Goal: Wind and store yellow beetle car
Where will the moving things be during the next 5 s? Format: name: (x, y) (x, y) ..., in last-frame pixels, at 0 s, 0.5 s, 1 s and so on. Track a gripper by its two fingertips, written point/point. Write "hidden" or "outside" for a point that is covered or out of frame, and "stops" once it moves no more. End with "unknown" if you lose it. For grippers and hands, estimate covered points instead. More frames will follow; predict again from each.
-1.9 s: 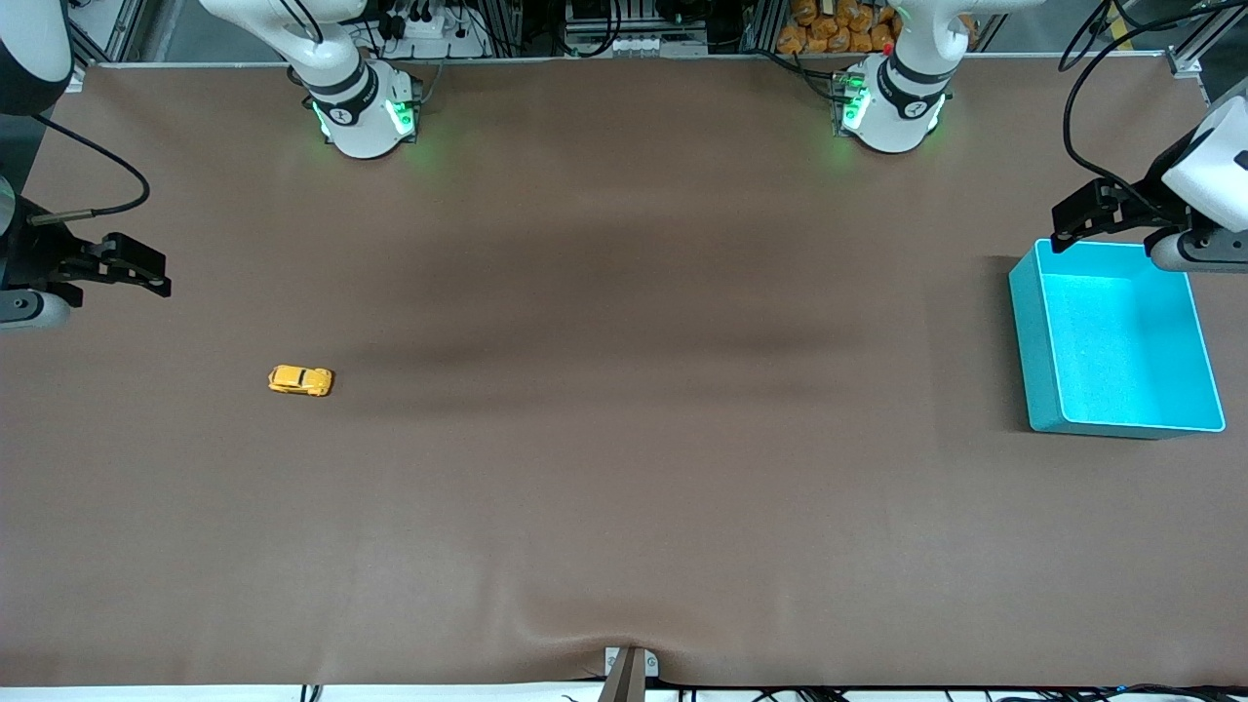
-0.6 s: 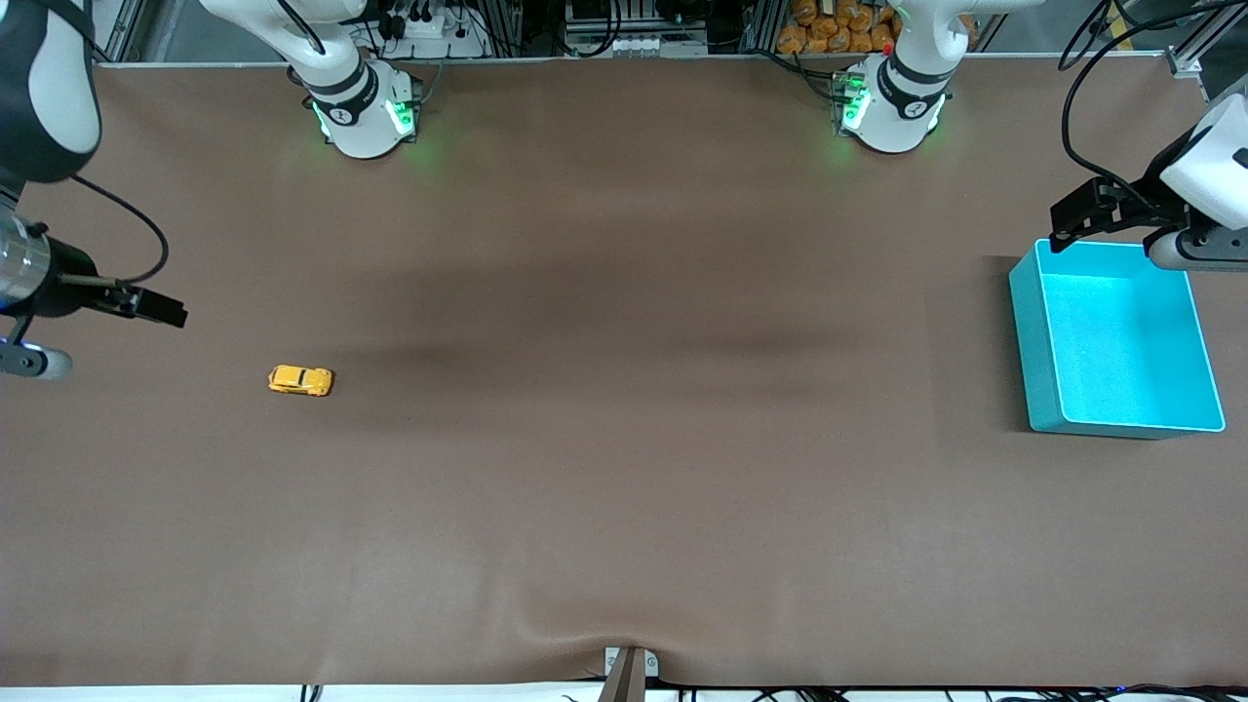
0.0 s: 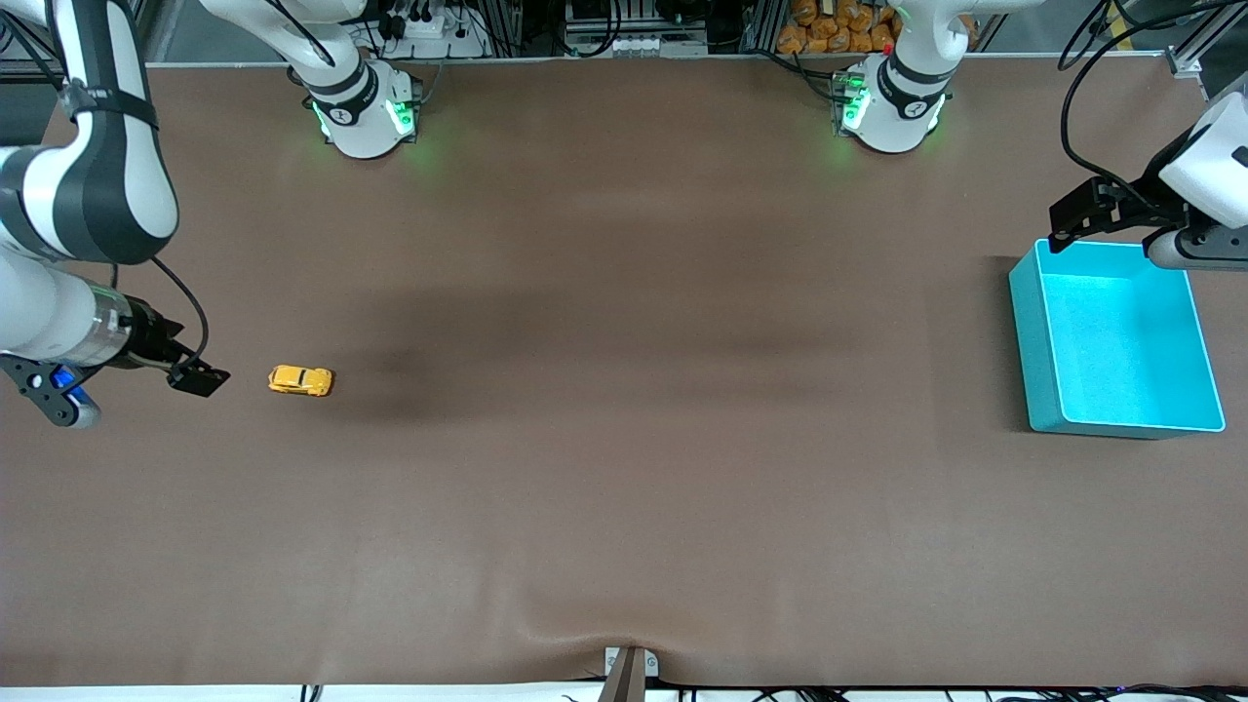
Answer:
robot's right gripper: (180, 333)/(222, 377) (225, 352)/(238, 407) (283, 368)/(282, 423) (281, 363)/(276, 415) (287, 357)/(279, 407) (297, 351)/(291, 397) (300, 356)/(295, 391) (298, 358)/(293, 388) (298, 364)/(294, 386) (296, 365)/(292, 385) (286, 366)/(282, 385)

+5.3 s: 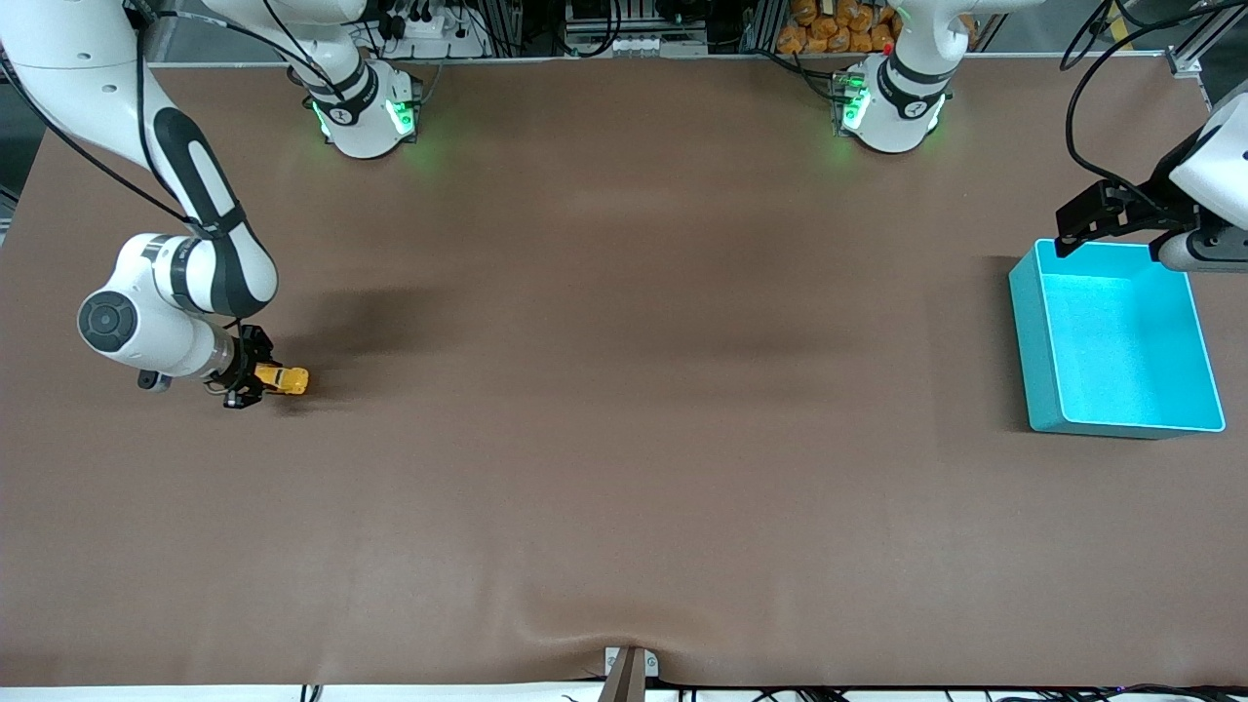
yellow beetle toy car: (277, 378) (255, 378) (238, 380) (236, 381) (255, 383) (335, 384) (515, 381) (652, 374) (705, 370) (758, 365) (788, 363)
robot's left gripper: (1063, 250)/(1149, 253) (1063, 250)/(1149, 253) (1062, 250)/(1149, 253) (1062, 250)/(1149, 253) (1062, 250)/(1149, 253) (1062, 250)/(1149, 253) (1062, 250)/(1149, 253) (1062, 250)/(1149, 253) (1062, 250)/(1149, 253) (1043, 249)/(1128, 254) (933, 284)/(1008, 290)
robot's right gripper: (275, 366)/(270, 385) (251, 367)/(247, 386) (231, 368)/(227, 388) (223, 369)/(219, 388) (221, 370)/(213, 405) (165, 357)/(155, 415) (160, 355)/(153, 417) (171, 350)/(180, 413) (186, 353)/(219, 409) (182, 339)/(234, 374) (185, 325)/(252, 335)

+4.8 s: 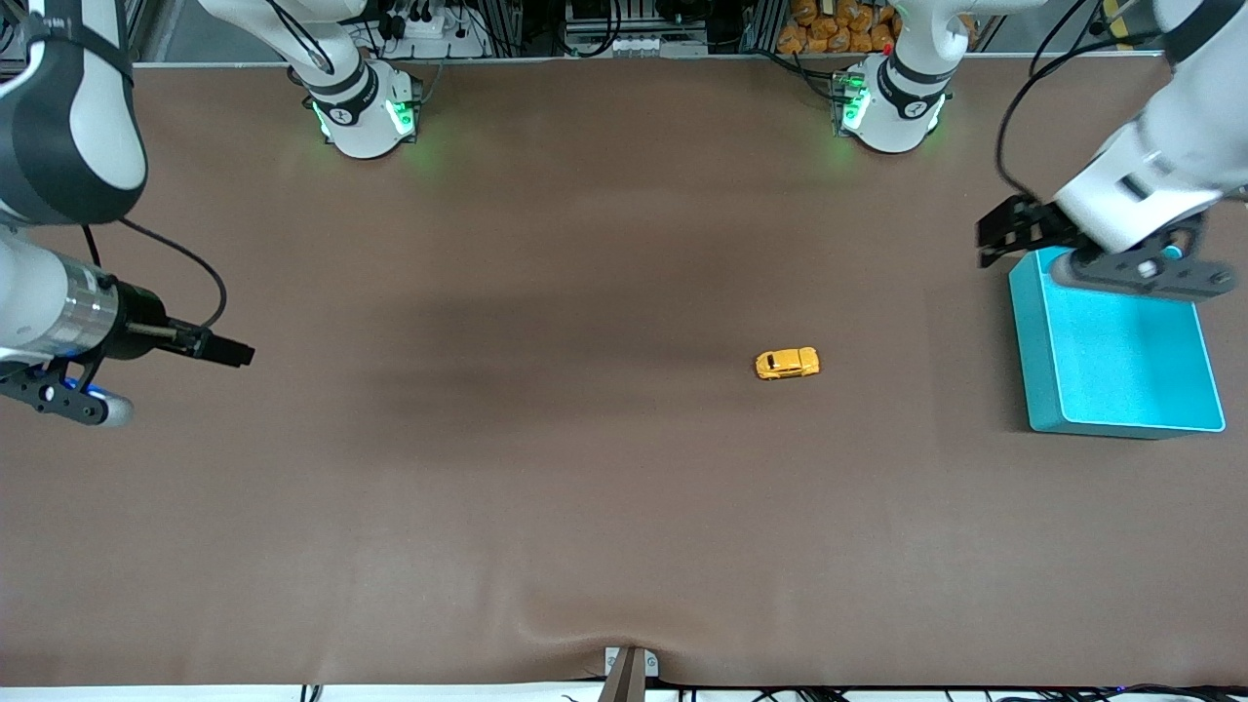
yellow beetle toy car: (788, 363) (788, 363) (788, 363) (788, 363) (788, 363) (788, 363) (788, 363) (786, 363) (809, 383) (882, 413) (985, 424)
robot's left gripper: (984, 261)/(1066, 272) (835, 306)/(905, 303) (758, 320)/(817, 304) (761, 333)/(807, 307) (768, 352)/(795, 313) (785, 376)/(791, 331) (786, 377)/(789, 331) (783, 375)/(786, 344) (798, 389)/(802, 365) (871, 425)/(880, 401) (975, 435)/(990, 414)
robot's right gripper: (186, 333)/(248, 353) (170, 306)/(239, 313) (127, 263)/(200, 266) (93, 264)/(168, 271) (98, 267)/(173, 273) (98, 268)/(173, 274) (100, 270)/(176, 276) (104, 272)/(181, 275) (99, 289)/(175, 286) (83, 274)/(161, 271) (80, 271)/(158, 268)

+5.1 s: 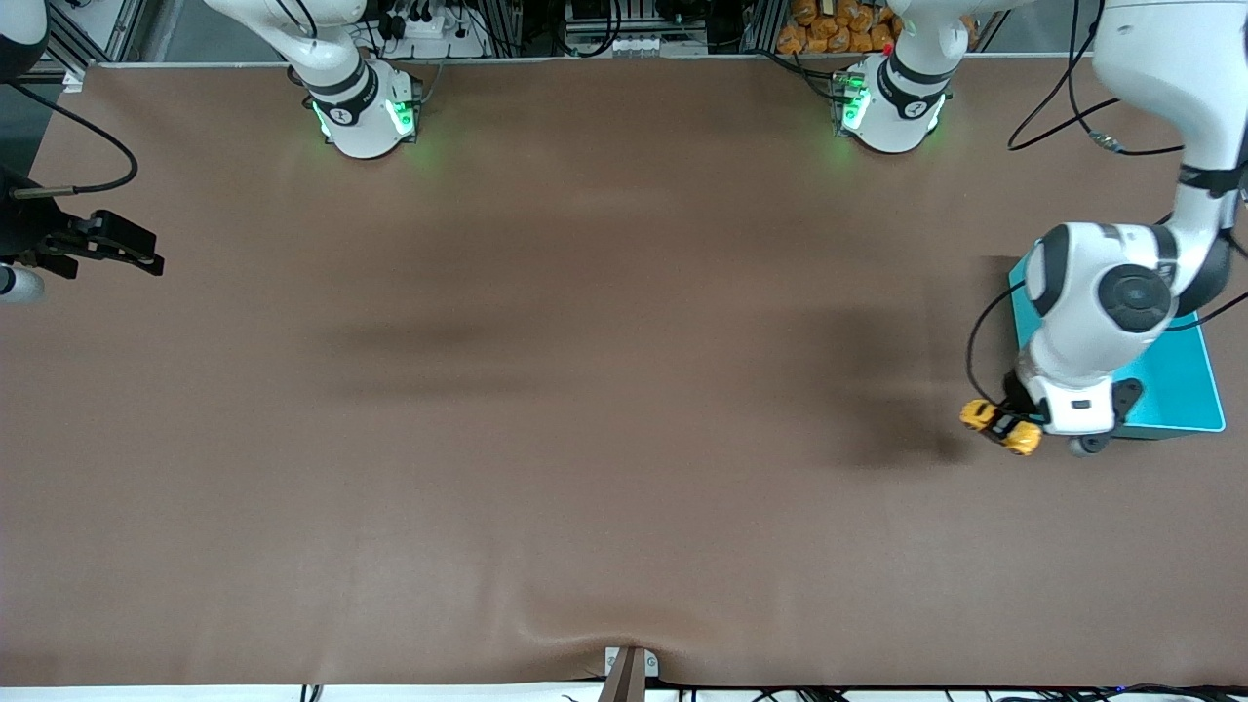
yellow beetle toy car: (1000, 425) (1076, 402) (1086, 384) (1096, 365) (1093, 358) (1082, 363) stops
robot's left gripper: (989, 433)/(1005, 413) (1061, 404)/(1084, 389) (1120, 363)/(1150, 359) (1102, 347)/(1128, 348) (1083, 352)/(1108, 355) (1090, 358)/(1137, 364) (1094, 373)/(1158, 383) (1026, 352)/(1094, 360) (1025, 293)/(1101, 297) (1044, 245)/(1128, 248) (1042, 229)/(1128, 234)
robot's right gripper: (80, 271)/(158, 267) (79, 269)/(158, 266) (89, 270)/(168, 265) (110, 268)/(189, 263) stops

